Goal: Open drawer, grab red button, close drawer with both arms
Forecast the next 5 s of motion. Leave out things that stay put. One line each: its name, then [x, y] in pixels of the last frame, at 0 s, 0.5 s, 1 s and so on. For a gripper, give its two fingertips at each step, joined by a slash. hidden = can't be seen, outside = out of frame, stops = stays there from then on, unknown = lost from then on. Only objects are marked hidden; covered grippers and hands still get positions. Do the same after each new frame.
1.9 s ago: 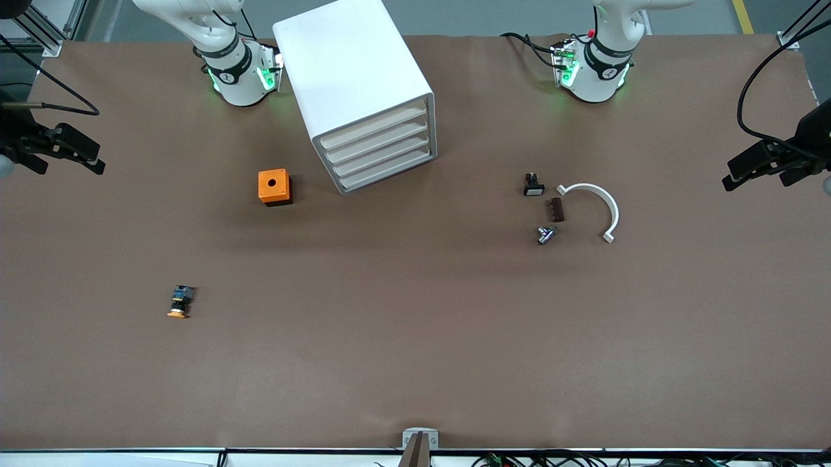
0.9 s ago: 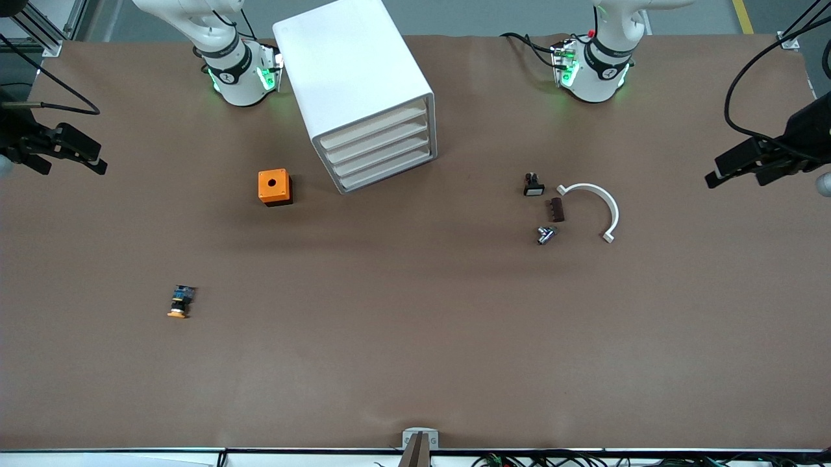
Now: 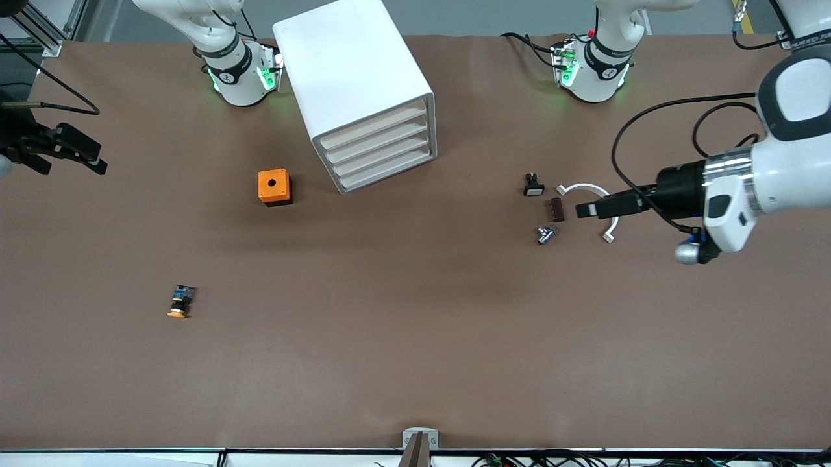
robot's left gripper: [577, 212]/[603, 203] [516, 200]/[544, 179] [464, 222]/[488, 188] [445, 229]/[464, 190] [434, 235]/[447, 194] [430, 225]/[437, 188] [433, 199]/[436, 170] [418, 173]/[418, 154] [415, 153]/[414, 140] [414, 135]/[412, 123] [412, 122]/[411, 115]
robot's right gripper: [52, 170]/[103, 170] [52, 170]/[103, 170] [52, 170]/[103, 170] [51, 171]/[103, 171] [51, 171]/[103, 171] [51, 171]/[103, 171] [51, 171]/[103, 171] [51, 171]/[103, 170] [46, 171]/[99, 170] [40, 170]/[93, 170] [63, 193]/[112, 190]

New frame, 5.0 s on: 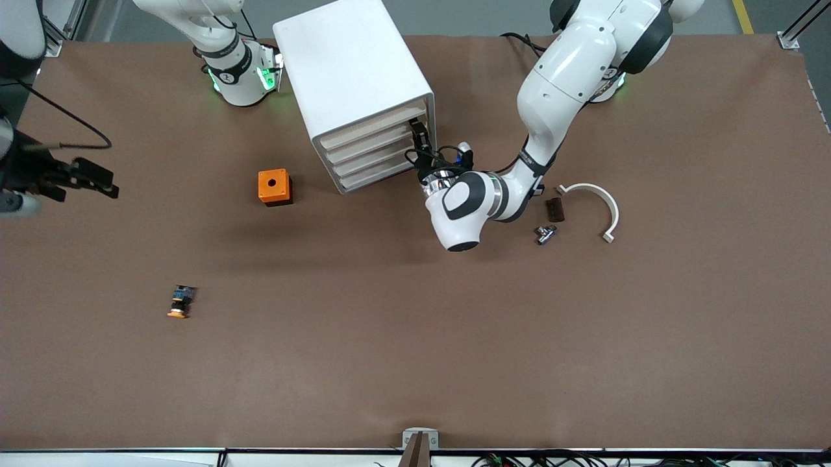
white drawer: [358, 92] [361, 100] [370, 123] [384, 153] [392, 167] [395, 174] stops
red push button with black body: hidden hidden [395, 132] [410, 157] [417, 171] [421, 178] [421, 178] [421, 178] [423, 180] [425, 180] [385, 201]
robot's left gripper: [412, 122]/[411, 116] [412, 125]/[412, 122] [418, 147]/[418, 144] [432, 175]/[432, 172] [444, 191]/[443, 188] [447, 220]/[448, 199] [457, 247]/[469, 213] [480, 261]/[504, 232] [523, 287]/[551, 262] [526, 301]/[556, 279] [504, 298]/[535, 277]
robot's right gripper: [65, 195]/[114, 192] [76, 229]/[121, 228] [100, 218]/[143, 227] [211, 199]/[248, 220] [314, 178]/[345, 203] [373, 168]/[401, 193] [399, 170]/[424, 194] [405, 165]/[430, 189] [414, 171]/[431, 187] [422, 172]/[433, 183] [388, 187]/[402, 198]

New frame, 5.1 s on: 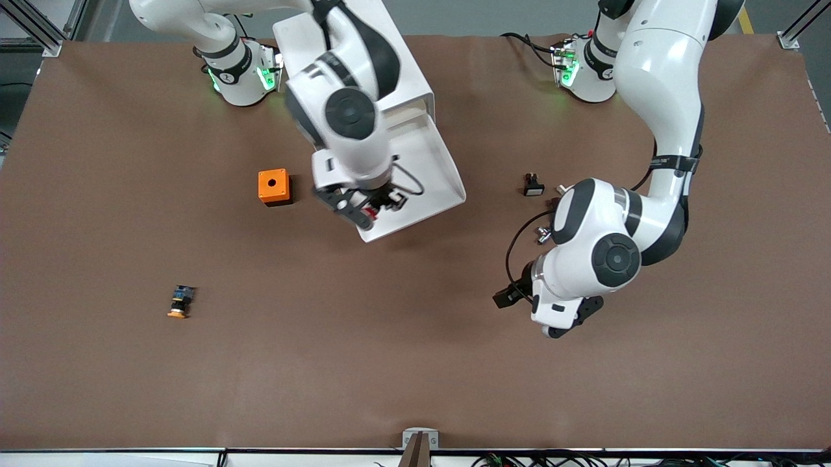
white drawer: [395, 174] [395, 174] [395, 174] [395, 174] [390, 166] [377, 135] [369, 118] [364, 106] [361, 97] stops
red push button with black body: [377, 205] [273, 258] [220, 289] [218, 299] [219, 304] stops
robot's left gripper: [499, 296]/[531, 275] [463, 278]/[495, 258] [440, 264]/[472, 245] [420, 249]/[451, 230] [400, 231]/[431, 213] [379, 202]/[409, 184] [366, 187]/[394, 168] [355, 178]/[382, 157] [353, 176]/[378, 153] [354, 180]/[379, 157] [385, 219]/[412, 193]
robot's right gripper: [371, 196]/[385, 206] [270, 250]/[286, 257] [216, 283]/[231, 288] [209, 300]/[223, 304] [213, 300]/[227, 304] [214, 303]/[231, 307] [196, 299]/[228, 308] [144, 269]/[184, 272] [86, 233]/[131, 234] [71, 217]/[119, 218] [73, 218]/[121, 218]

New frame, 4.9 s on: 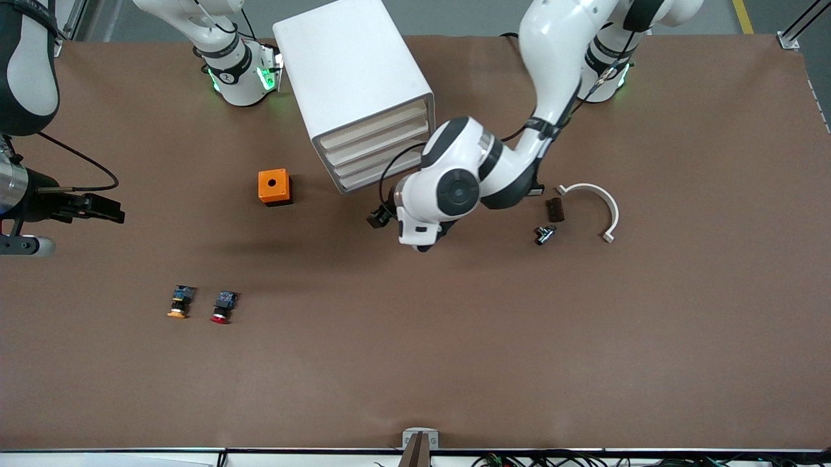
robot's left gripper: [374, 213]/[400, 187] [460, 210]/[495, 184] [618, 173]/[662, 161] [691, 173]/[738, 167] [680, 178]/[725, 173] [698, 171]/[747, 167] [725, 181]/[779, 178] [720, 180]/[774, 176] [721, 179]/[775, 175] [718, 178]/[771, 174] [714, 179]/[766, 175]
robot's right gripper: [73, 218]/[121, 218] [69, 220]/[118, 220] [69, 213]/[118, 212] [57, 185]/[107, 185] [47, 171]/[99, 170] [48, 172]/[101, 172] [50, 167]/[103, 167] [46, 164]/[98, 163] stops

